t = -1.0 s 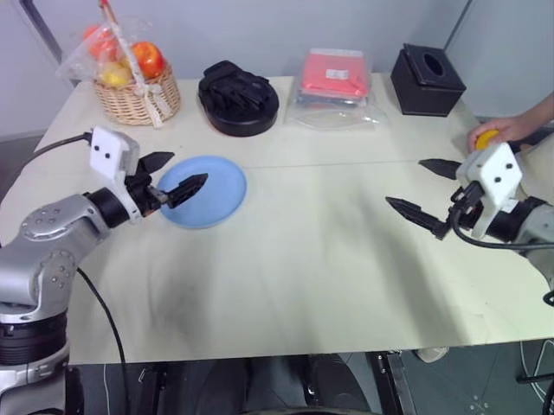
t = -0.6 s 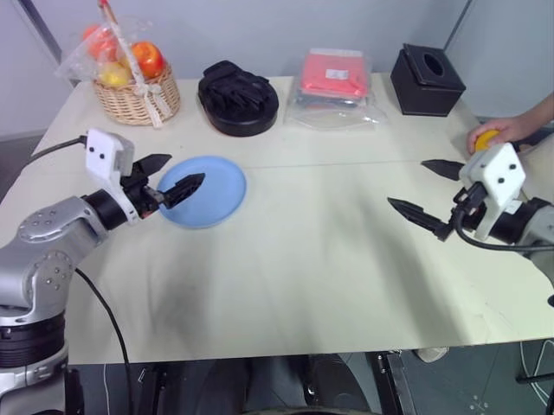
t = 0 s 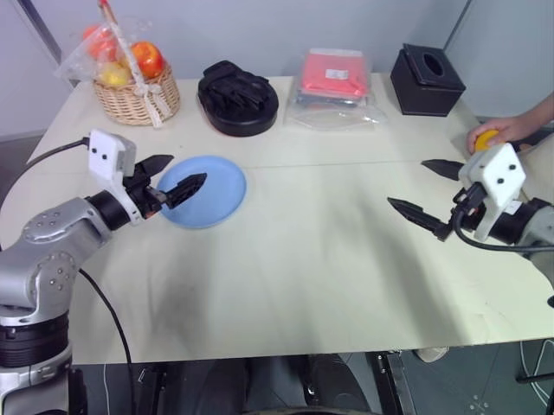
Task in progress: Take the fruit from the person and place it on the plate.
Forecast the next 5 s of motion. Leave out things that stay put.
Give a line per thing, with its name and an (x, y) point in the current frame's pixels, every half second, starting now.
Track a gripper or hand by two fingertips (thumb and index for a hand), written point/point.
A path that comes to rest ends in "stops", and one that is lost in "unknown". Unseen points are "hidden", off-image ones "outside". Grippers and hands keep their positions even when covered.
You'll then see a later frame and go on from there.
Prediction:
yellow mango: (487, 147) (454, 120) (313, 47) (306, 48) (303, 41) (297, 34) (297, 32) (296, 29) (296, 26) (244, 106) (189, 168)
left gripper: (173, 156)/(207, 174) (177, 156)/(209, 175) (179, 157)/(212, 177) (183, 151)/(216, 172) (187, 150)/(221, 169) (186, 149)/(220, 168) (185, 147)/(220, 166) (184, 144)/(219, 164) (183, 143)/(219, 163) (155, 158)/(194, 175) (123, 175)/(165, 188)
right gripper: (421, 163)/(387, 199) (422, 162)/(388, 198) (425, 156)/(390, 192) (390, 104)/(349, 124) (357, 74)/(317, 86) (332, 59)/(292, 79) (325, 54)/(286, 72) (318, 49)/(281, 64) (312, 43)/(276, 57) (258, 116)/(233, 132) (203, 173)/(187, 191)
person's hand: (486, 143)/(471, 151) (451, 105)/(435, 114) (304, 30)/(287, 36) (294, 33)/(280, 37) (293, 27)/(278, 30) (284, 23)/(270, 25) outside outside outside outside (481, 152)/(467, 141)

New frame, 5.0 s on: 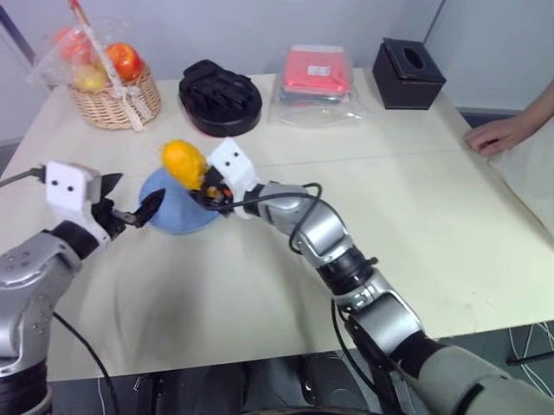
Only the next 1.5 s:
yellow mango: (189, 168) (184, 174) (180, 180) (179, 183)
left gripper: (123, 175)/(165, 188) (125, 177)/(168, 191) (127, 179)/(170, 193) (133, 179)/(176, 195)
right gripper: (203, 173)/(187, 191) (219, 162)/(199, 185) (235, 152)/(212, 178) (275, 143)/(251, 171)
person's hand: (481, 152)/(467, 141) (483, 156)/(470, 144) (485, 160)/(473, 148) (487, 163)/(476, 151)

